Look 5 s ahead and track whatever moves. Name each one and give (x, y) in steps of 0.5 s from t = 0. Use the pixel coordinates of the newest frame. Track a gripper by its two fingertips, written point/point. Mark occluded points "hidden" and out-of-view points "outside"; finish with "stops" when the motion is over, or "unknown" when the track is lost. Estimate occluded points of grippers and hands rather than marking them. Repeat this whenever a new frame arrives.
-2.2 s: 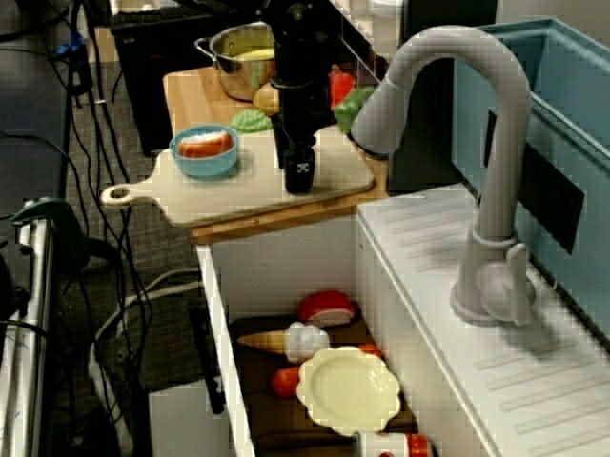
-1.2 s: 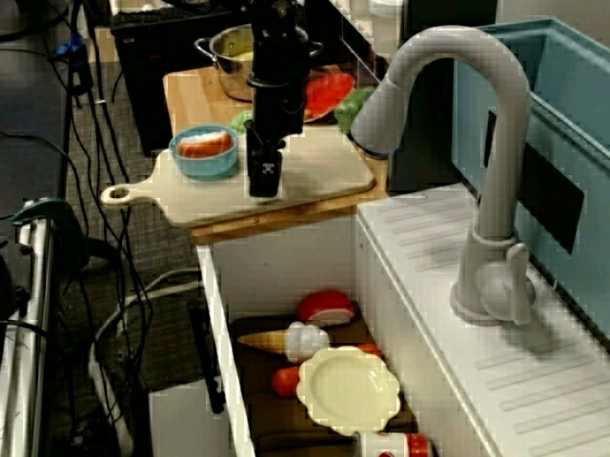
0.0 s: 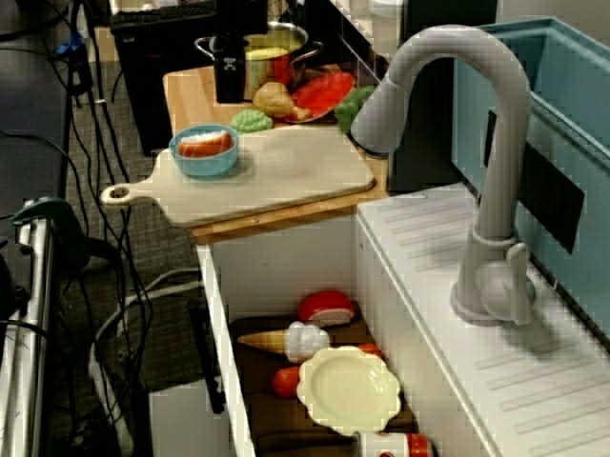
blue bowl: (204, 151) (204, 151) (204, 151) (204, 151) (204, 151) (204, 151) (204, 151) (204, 151) (207, 151) (212, 152) (220, 154)
orange and white toy sushi: (205, 147) (205, 147) (205, 147) (205, 147) (205, 147) (205, 147) (205, 147) (205, 147) (208, 147) (212, 147) (220, 149)
black robot gripper: (231, 101)/(227, 89) (209, 126)/(207, 112) (202, 146)/(199, 129) (210, 155)/(205, 137) (207, 151)/(203, 134) (206, 146)/(203, 129) (208, 148)/(204, 131) (209, 154)/(205, 136) (212, 160)/(207, 143) (215, 167)/(211, 150) (221, 171)/(217, 155)

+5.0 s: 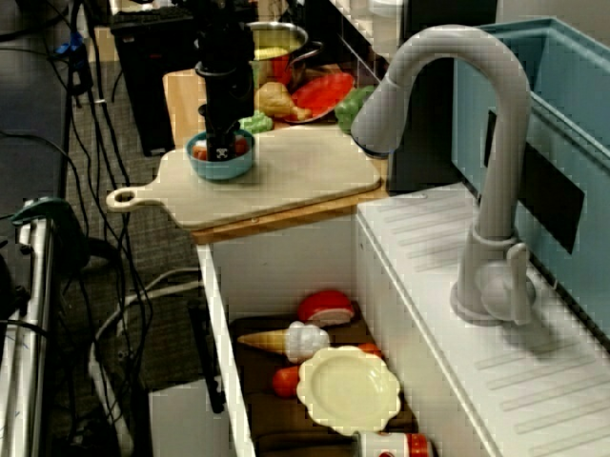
orange and white toy sushi: (220, 149) (215, 141) (219, 109) (240, 82) (262, 94) (279, 111) (277, 145) (275, 143) stops
black robot gripper: (221, 171)/(217, 155) (215, 158)/(212, 143) (220, 128)/(216, 114) (242, 100)/(236, 89) (267, 111)/(258, 99) (287, 128)/(274, 115) (287, 164)/(274, 149) (280, 156)/(262, 140) (275, 143)/(253, 130) (267, 130)/(247, 124) (247, 108)/(233, 103)

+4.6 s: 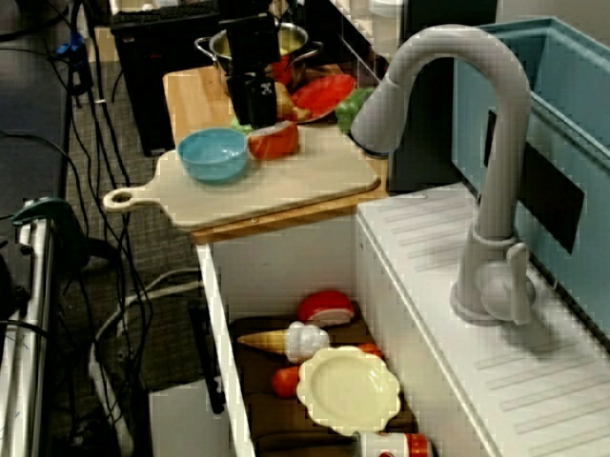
blue bowl: (213, 155) (213, 155) (213, 155) (213, 155) (213, 155) (213, 155) (213, 155) (213, 155) (209, 157) (204, 157) (195, 119)
black robot gripper: (264, 127)/(245, 122) (243, 108)/(230, 103) (225, 111)/(219, 105) (212, 122)/(209, 113) (207, 124)/(204, 114) (205, 131)/(202, 120) (206, 143)/(202, 131) (211, 154)/(206, 141) (209, 154)/(205, 145) (204, 152)/(201, 145) (196, 115)/(194, 109)

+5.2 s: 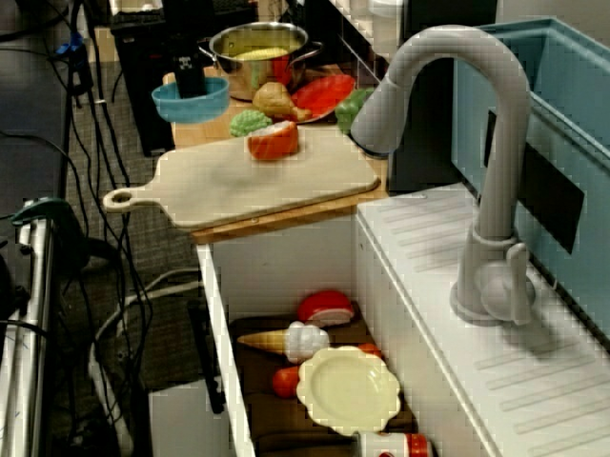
blue bowl: (191, 100) (191, 71) (193, 45) (188, 26) (189, 21) (204, 65) (222, 102) (227, 125) (225, 144) (228, 150) (229, 159)
black robot gripper: (193, 97)/(191, 91) (193, 66)/(191, 61) (194, 36)/(193, 32) (189, 16)/(187, 13) (190, 10)/(188, 7) (205, 60)/(202, 55) (222, 101)/(219, 95) (227, 121)/(224, 115) (226, 139)/(223, 132) (228, 143)/(225, 136) (229, 148)/(224, 139)

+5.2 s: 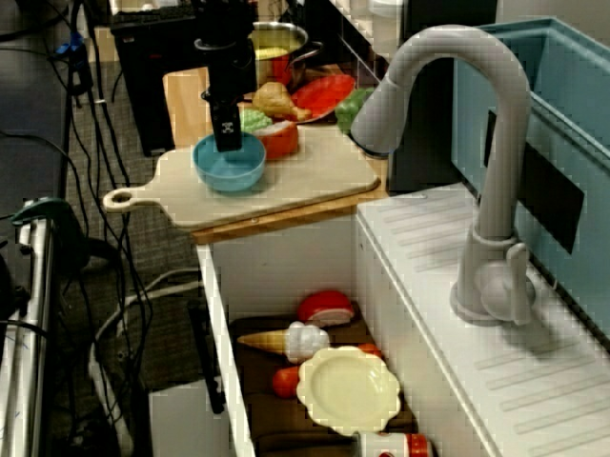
black robot gripper: (230, 150)/(224, 141) (225, 154)/(219, 139) (216, 149)/(212, 134) (201, 127)/(197, 115) (181, 114)/(178, 104) (188, 129)/(184, 119) (195, 143)/(190, 134) (201, 154)/(195, 145) (200, 148)/(196, 142) (204, 152)/(200, 146) (219, 160)/(213, 154)

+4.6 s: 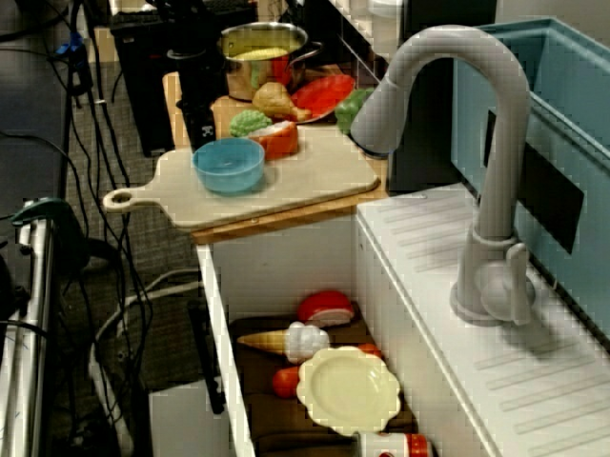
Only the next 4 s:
blue bowl: (229, 165) (233, 169) (243, 180) (256, 194) (280, 331) stops
toy ice cream cone: (288, 342) (288, 342) (288, 342) (288, 342) (333, 338) stops
black robot gripper: (206, 154)/(201, 149) (223, 161)/(217, 155) (239, 165)/(233, 159) (254, 178)/(247, 172) (262, 189)/(254, 186) (258, 183)/(250, 179) (248, 166)/(237, 158) (238, 149)/(224, 137) (229, 129)/(213, 118)

